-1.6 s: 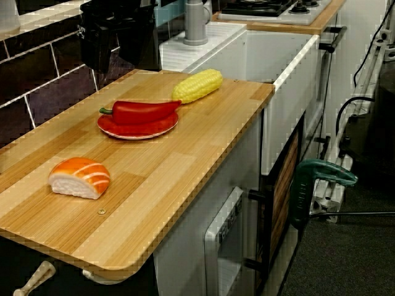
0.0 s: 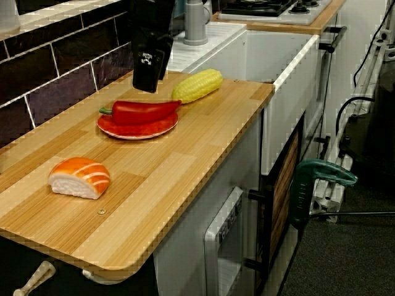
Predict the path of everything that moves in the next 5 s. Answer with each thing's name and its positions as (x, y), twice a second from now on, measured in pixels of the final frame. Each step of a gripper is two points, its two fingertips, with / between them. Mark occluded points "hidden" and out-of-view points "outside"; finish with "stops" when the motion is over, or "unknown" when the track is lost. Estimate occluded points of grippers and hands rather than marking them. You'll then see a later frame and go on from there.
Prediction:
red chili pepper: (140, 112) (141, 110) (138, 111) (132, 115) (129, 114) stops
black robot gripper: (144, 91)/(157, 78) (144, 111)/(155, 96) (141, 120)/(150, 106) (132, 114)/(140, 102) (124, 107)/(132, 96) (117, 100)/(131, 87) (111, 92)/(135, 77) (101, 83)/(137, 77) (98, 80)/(141, 79) (106, 84)/(148, 83) (114, 88)/(154, 88)

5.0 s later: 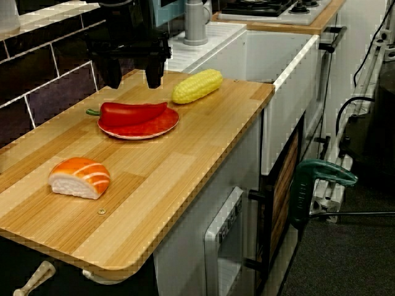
red chili pepper: (128, 113) (127, 116) (125, 119) (123, 116) (119, 109) (116, 102) (117, 97) (122, 100) (122, 107) (123, 114) (124, 121)
black robot gripper: (114, 88)/(154, 88) (112, 99)/(151, 101) (111, 110)/(149, 114) (109, 113)/(145, 117) (108, 111)/(140, 114) (106, 107)/(135, 108) (106, 102)/(136, 102) (110, 105)/(142, 106) (110, 112)/(143, 113) (109, 119)/(144, 121) (109, 126)/(146, 128)

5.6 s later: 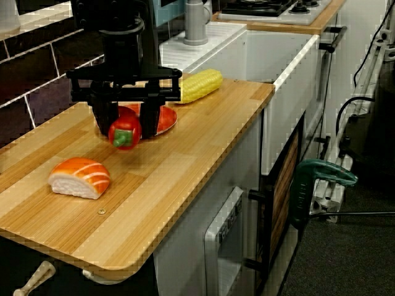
red chili pepper: (125, 129) (125, 142) (125, 154) (127, 165) (134, 166) (141, 167) (145, 168) stops
salmon sushi piece: (80, 178) (79, 178) (78, 178) (77, 178) (77, 178) (77, 178) (77, 178) (77, 178) (75, 180) (71, 182) (67, 185)
black robot gripper: (109, 135)/(147, 137) (105, 143)/(147, 144) (101, 152)/(146, 150) (96, 158)/(144, 154) (86, 158)/(133, 149) (77, 158)/(122, 143) (72, 154)/(111, 135) (68, 156)/(100, 135) (65, 178)/(96, 157) (62, 191)/(92, 168) (59, 195)/(86, 171)

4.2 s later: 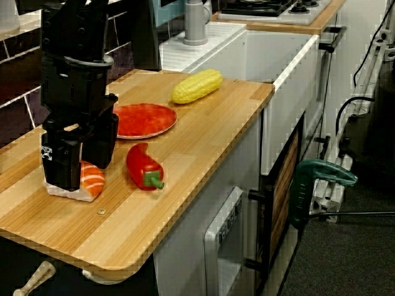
salmon sushi piece: (74, 181) (70, 183) (65, 186) (65, 175) (69, 147) (74, 107) (80, 67) (78, 39) (76, 11) (74, 0) (72, 0)
black robot gripper: (64, 188)/(96, 166) (61, 192)/(90, 169) (58, 197)/(84, 172) (57, 187)/(83, 162) (60, 158)/(87, 136) (64, 118)/(93, 99) (69, 77)/(99, 62) (68, 46)/(97, 36) (67, 14)/(95, 10) (65, 2)/(93, 0) (63, 1)/(90, 0)

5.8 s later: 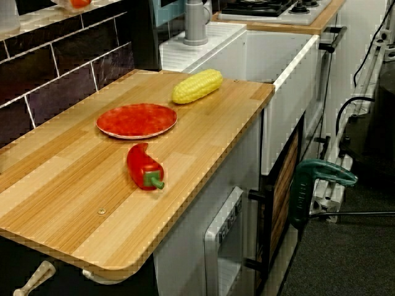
red plate with white underside: (137, 121) (139, 109) (141, 98) (146, 91) (154, 98) stops
black robot gripper: (60, 0)/(86, 0) (62, 0)/(92, 0) (64, 0)/(97, 0) (67, 0)/(103, 0) (73, 6)/(109, 4) (84, 20)/(119, 14) (94, 35)/(129, 25) (112, 42)/(144, 36) (129, 49)/(159, 47) (147, 57)/(175, 58) (154, 60)/(176, 64)

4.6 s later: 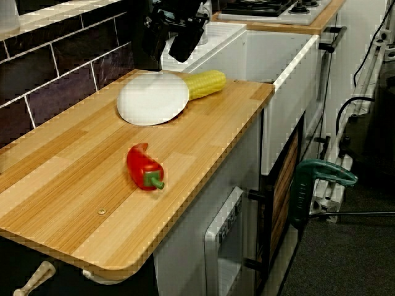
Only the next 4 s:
red plate with white underside: (153, 99) (152, 99) (148, 102) stops
black robot gripper: (150, 58)/(178, 60) (155, 62)/(177, 66) (160, 72)/(180, 76) (158, 73)/(177, 77) (151, 68)/(171, 72) (150, 69)/(170, 72) (152, 73)/(173, 77) (154, 78)/(175, 81) (150, 82)/(171, 84)

